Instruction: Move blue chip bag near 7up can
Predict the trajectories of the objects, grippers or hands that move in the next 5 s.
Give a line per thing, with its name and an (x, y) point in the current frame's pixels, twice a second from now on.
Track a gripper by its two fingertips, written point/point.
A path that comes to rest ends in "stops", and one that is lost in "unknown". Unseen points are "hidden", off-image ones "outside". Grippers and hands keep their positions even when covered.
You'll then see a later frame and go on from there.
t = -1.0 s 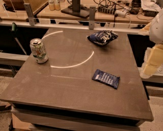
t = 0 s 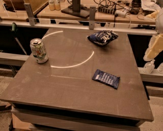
blue chip bag: (103, 38) (103, 38) (103, 38) (103, 38) (103, 38) (102, 37) (99, 37) (91, 36) (81, 35) (72, 36) (66, 39)
robot gripper with yellow fingers: (146, 59)/(145, 18) (143, 59)/(143, 19) (135, 57)/(138, 20) (125, 54)/(127, 23) (114, 51)/(117, 25) (107, 46)/(108, 28) (104, 41)/(105, 32) (96, 37)/(97, 28) (87, 35)/(88, 27) (80, 36)/(81, 27) (75, 39)/(75, 29)

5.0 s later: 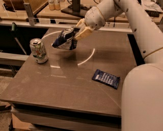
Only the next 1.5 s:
blue chip bag: (66, 39) (64, 42) (65, 48) (68, 53)
robot gripper with yellow fingers: (75, 39)/(75, 29) (73, 41)/(73, 31) (74, 44)/(67, 31) (76, 48)/(63, 31)

